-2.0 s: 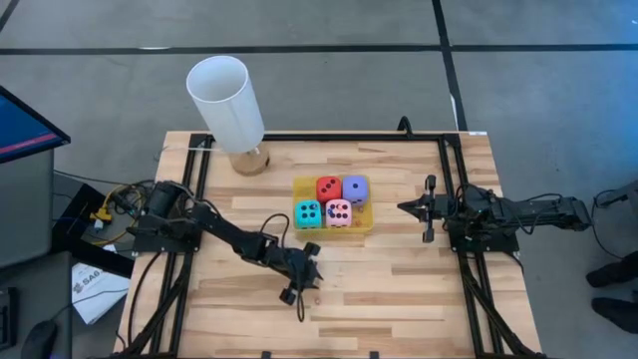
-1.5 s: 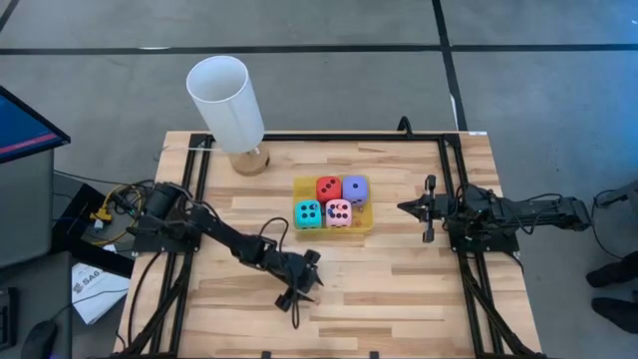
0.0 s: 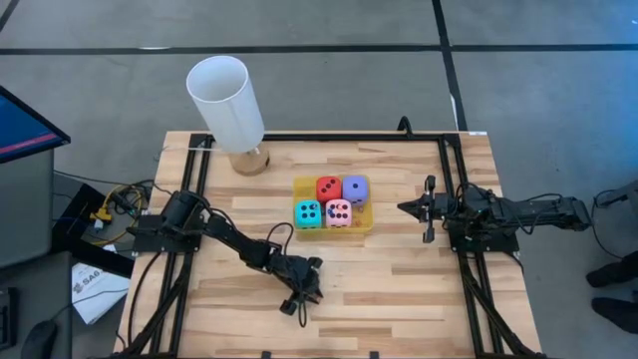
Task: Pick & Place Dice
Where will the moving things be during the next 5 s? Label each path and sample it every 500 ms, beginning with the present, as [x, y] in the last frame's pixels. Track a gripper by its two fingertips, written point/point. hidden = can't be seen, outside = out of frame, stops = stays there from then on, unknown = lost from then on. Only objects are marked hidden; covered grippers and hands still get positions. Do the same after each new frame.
small red die: [317, 300] [321, 282] [324, 264] [327, 242] [325, 206] [325, 191] hidden [312, 206] stops
robot's left gripper: [320, 300]/[317, 306] [319, 301]/[318, 305] [324, 290]/[322, 294] [331, 239]/[330, 243] [331, 201]/[332, 205] [329, 194]/[330, 201] [329, 194]/[330, 201] [329, 196]/[329, 196] [306, 201]/[306, 201] [285, 208]/[285, 209] [274, 213]/[274, 214]

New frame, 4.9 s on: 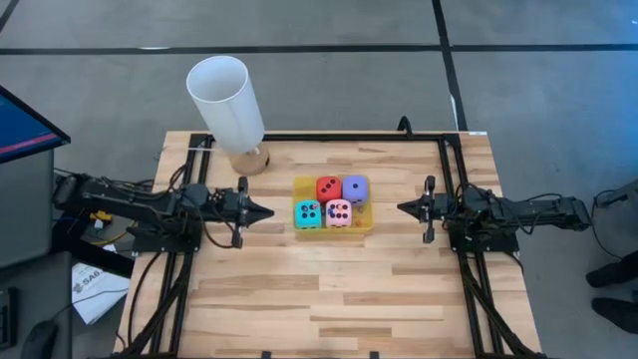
robot's left gripper: [275, 213]/[275, 214] [266, 214]/[266, 214] [257, 217]/[257, 218] [248, 218]/[247, 219] [246, 212]/[246, 212] [251, 213]/[251, 214] [255, 216]/[255, 217] stops

